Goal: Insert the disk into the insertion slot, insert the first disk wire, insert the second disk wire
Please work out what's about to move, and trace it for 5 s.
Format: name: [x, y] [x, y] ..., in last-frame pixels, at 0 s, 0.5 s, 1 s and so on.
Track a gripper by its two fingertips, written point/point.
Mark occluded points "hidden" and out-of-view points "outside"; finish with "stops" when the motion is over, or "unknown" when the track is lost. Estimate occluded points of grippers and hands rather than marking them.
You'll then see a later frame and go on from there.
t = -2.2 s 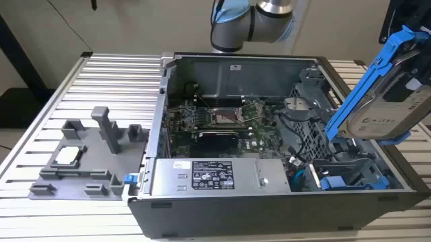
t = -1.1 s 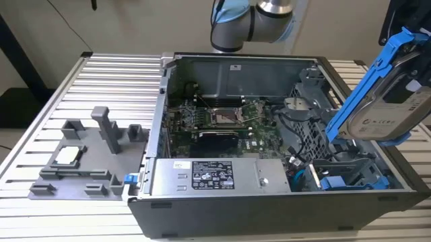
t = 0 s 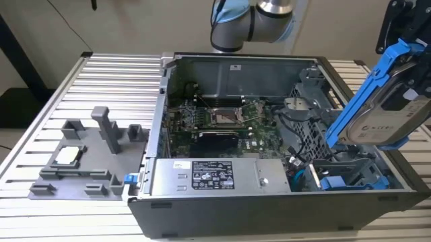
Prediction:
hard disk in blue caddy: [393, 99] [390, 104] [387, 109] [383, 114] [380, 118] [376, 123] [372, 128] [369, 132] [368, 135] [367, 136] [365, 138]
gripper: [378, 95]/[390, 107] [377, 99]/[388, 112] [375, 103]/[386, 115] [372, 108]/[383, 120] [369, 112]/[380, 125] [366, 117]/[377, 129] [364, 122]/[374, 134] [362, 126]/[371, 138] [362, 128]/[371, 141] [362, 131]/[371, 143] [359, 132]/[368, 145]

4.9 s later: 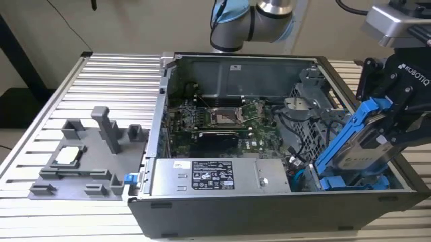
hard disk in blue caddy: [365, 138] [363, 139] [361, 142] [359, 145] [357, 148] [356, 151] stops
gripper: [360, 132]/[369, 144] [357, 133]/[366, 145] [355, 137]/[363, 149] [352, 140]/[360, 152] [349, 144]/[357, 156] [347, 147]/[354, 159] [346, 148]/[354, 159] [346, 148]/[354, 160] [344, 144]/[356, 163] [344, 144]/[356, 163] [346, 148]/[353, 160]

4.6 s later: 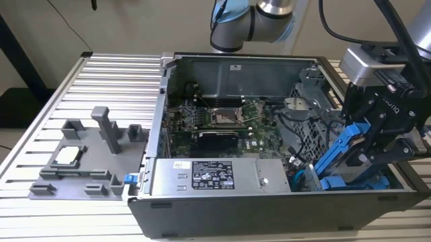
hard disk in blue caddy: [356, 153] [355, 153] [354, 152] [354, 152] [346, 168] [341, 177] stops
gripper: [344, 145]/[356, 163] [346, 148]/[353, 160] [345, 147]/[352, 158] [344, 146]/[352, 158] [344, 146]/[352, 158] [346, 140]/[357, 156] [353, 132]/[364, 148] [360, 131]/[371, 147] [365, 131]/[377, 147] [366, 132]/[379, 148] [369, 132]/[382, 148]

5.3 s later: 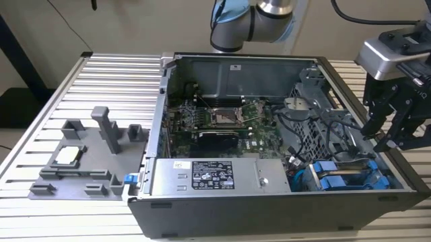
gripper: [369, 131]/[382, 147] [368, 127]/[380, 143] [370, 128]/[382, 143] [368, 126]/[380, 141] [368, 125]/[380, 140] [368, 125]/[380, 140] [369, 125]/[381, 140] [369, 125]/[381, 140] [368, 125]/[380, 140] [368, 125]/[380, 140] [371, 129]/[377, 137]

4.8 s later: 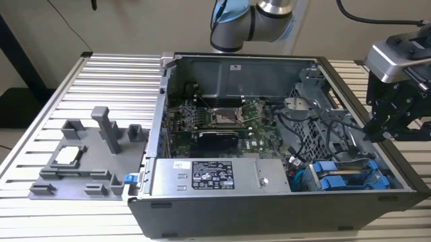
gripper: [370, 128]/[378, 138] [372, 131]/[376, 135] [372, 131]/[376, 135] [372, 131]/[376, 136] [372, 131]/[375, 136] [370, 133]/[373, 137] [369, 135]/[372, 139] [369, 137]/[371, 141] [365, 138]/[368, 143] stops

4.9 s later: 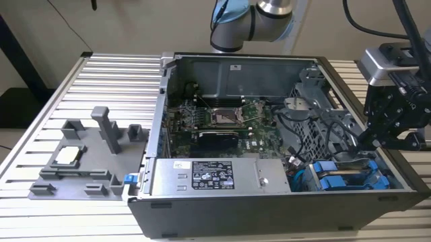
gripper: [366, 141]/[368, 145] [366, 141]/[368, 146] [365, 143]/[367, 148] [363, 146]/[365, 151] [361, 149]/[364, 153] [360, 151]/[363, 156] [361, 153]/[364, 157] [362, 154]/[364, 158] stops

